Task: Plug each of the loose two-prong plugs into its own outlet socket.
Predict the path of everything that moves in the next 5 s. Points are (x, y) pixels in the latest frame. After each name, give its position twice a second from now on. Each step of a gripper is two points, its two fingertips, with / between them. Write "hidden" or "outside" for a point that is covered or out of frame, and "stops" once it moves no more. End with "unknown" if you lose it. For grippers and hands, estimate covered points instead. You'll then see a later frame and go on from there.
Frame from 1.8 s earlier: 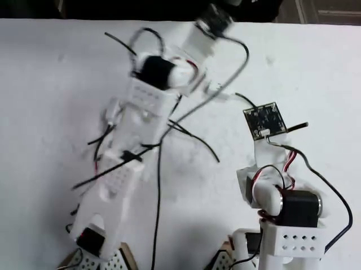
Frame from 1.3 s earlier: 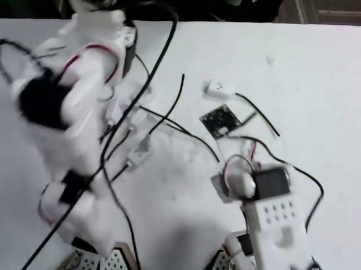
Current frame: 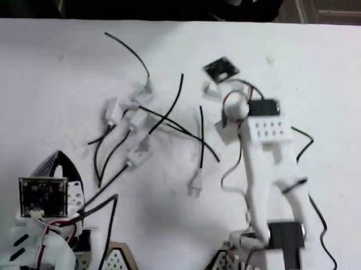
white outlet socket with black cord: (230, 96) hidden hidden (233, 98) (235, 103) (231, 140) hidden hidden (173, 183) stops
left gripper: (61, 151)/(58, 151) (72, 155)/(68, 154) (82, 157)/(77, 156) (86, 156)/(82, 155) (83, 157)/(78, 156) (68, 159)/(64, 159) (67, 159)/(62, 159) stops
right gripper: (223, 116)/(235, 110) (223, 103)/(236, 95) (224, 93)/(237, 85) (227, 88)/(240, 82) (229, 89)/(242, 83) (213, 131)/(226, 122) (179, 168)/(187, 156) (175, 177)/(182, 164) (183, 172)/(193, 159) (178, 173)/(189, 161) (172, 174)/(185, 162)

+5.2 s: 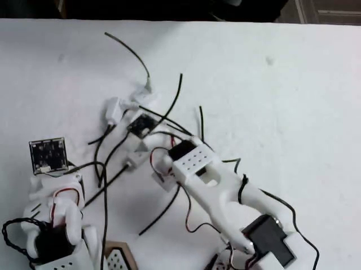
white outlet socket with black cord: (173, 182) (185, 175) (186, 174) (194, 167) (201, 161) (202, 160) (204, 158) (219, 154) (230, 150) (228, 150) (225, 152)
white two-prong plug with black cord: (199, 166) (200, 166) (200, 166) (204, 165) (208, 164) (210, 163) stops
right gripper: (170, 174)/(183, 163) (183, 167)/(195, 156) (184, 163)/(197, 156) (191, 155)/(205, 150) (197, 149)/(212, 145) (199, 148)/(213, 144) (200, 147)/(214, 143) (212, 141)/(226, 139) (220, 136)/(235, 136) (218, 137)/(233, 136) (215, 137)/(229, 137)

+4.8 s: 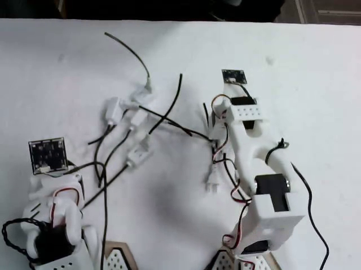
white outlet socket with black cord: (226, 151) (222, 154) (206, 165) (190, 175) (173, 186) stops
right gripper: (217, 138)/(231, 137) (212, 137)/(227, 136) (196, 148)/(211, 148) (179, 160)/(195, 160) (162, 171)/(179, 172) (164, 167)/(185, 167) (186, 160)/(205, 157) (198, 181)/(216, 177) (204, 180)/(220, 178) (206, 180)/(220, 177) (203, 179)/(214, 177)

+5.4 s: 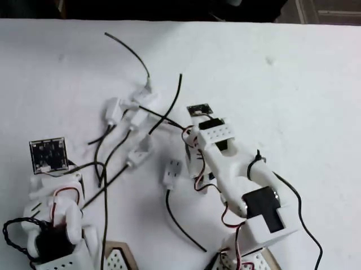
white outlet socket with black cord: (173, 186) (173, 186) (173, 186) (173, 186) (173, 186) (173, 186) (173, 186) (173, 186) (175, 186) (163, 186) (161, 184)
white two-prong plug with black cord: (205, 163) (208, 159) (206, 145) (231, 136) (243, 138) (248, 140) (256, 140) (259, 140) stops
left gripper: (64, 159)/(59, 159) (64, 159)/(59, 159) (70, 158)/(65, 158) (100, 153)/(95, 152) (123, 153)/(119, 151) (127, 152)/(121, 148) (150, 159)/(135, 147) (175, 175)/(158, 163) (182, 177)/(161, 167) (173, 180)/(161, 167) (173, 184)/(166, 167)
right gripper: (200, 178)/(209, 176) (204, 173)/(213, 171) (207, 161)/(215, 157) (226, 147)/(237, 147) (236, 149)/(246, 150) (237, 152)/(248, 153) (245, 151)/(255, 154) (248, 151)/(257, 154) stops

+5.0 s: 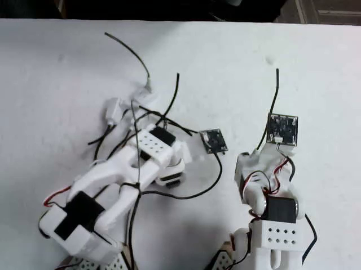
white two-prong plug with black cord: (259, 142) (257, 142) (216, 139) (174, 137) (177, 151) (180, 166) (185, 169) (187, 163) (185, 153) (187, 148) (186, 150)
left gripper: (173, 184)/(166, 167) (165, 172)/(157, 154) (139, 156)/(128, 145) (114, 140)/(98, 136) (137, 152)/(120, 142) (160, 164)/(141, 148) (149, 164)/(129, 151) (135, 163)/(116, 154) stops
right gripper: (247, 154)/(257, 156) (245, 154)/(254, 156) (206, 152)/(218, 151) (168, 150)/(181, 145) (166, 161)/(181, 154) (165, 172)/(182, 164) (171, 171)/(185, 165) (174, 167)/(187, 163) (174, 161)/(186, 158) (177, 156)/(190, 154) (177, 160)/(190, 157)

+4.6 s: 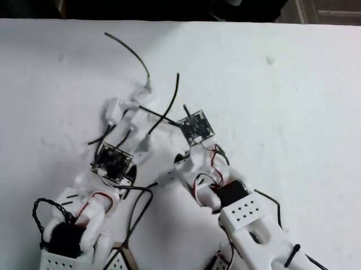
white outlet socket with black cord: (161, 184) (161, 184) (159, 190) (160, 191) (161, 181) (160, 127) (160, 121) (160, 116) (160, 111) stops
white two-prong plug with black cord: (188, 147) (186, 150) (177, 157) (172, 158) (171, 143) (174, 94) (179, 91) (183, 87) (187, 84) stops
joined white plug and socket with black cords: (140, 152) (140, 152) (140, 152) (140, 152) (140, 152) (138, 147) (135, 145) (132, 144) stops
left gripper: (135, 165)/(117, 156) (135, 165)/(117, 156) (135, 165)/(117, 156) (135, 165)/(117, 156) (135, 165)/(117, 156) (135, 165)/(117, 156) (118, 159)/(104, 153) (100, 153)/(91, 149) (89, 150)/(83, 148) (103, 157)/(99, 156) (103, 172)/(99, 171)
right gripper: (178, 155)/(191, 154) (177, 161)/(190, 158) (171, 169)/(183, 164) (169, 170)/(180, 165) (170, 160)/(181, 155) (171, 106)/(183, 103) (181, 117)/(194, 114) (192, 128)/(205, 125) (201, 140)/(214, 137) (204, 157)/(216, 156) (206, 177)/(215, 175)

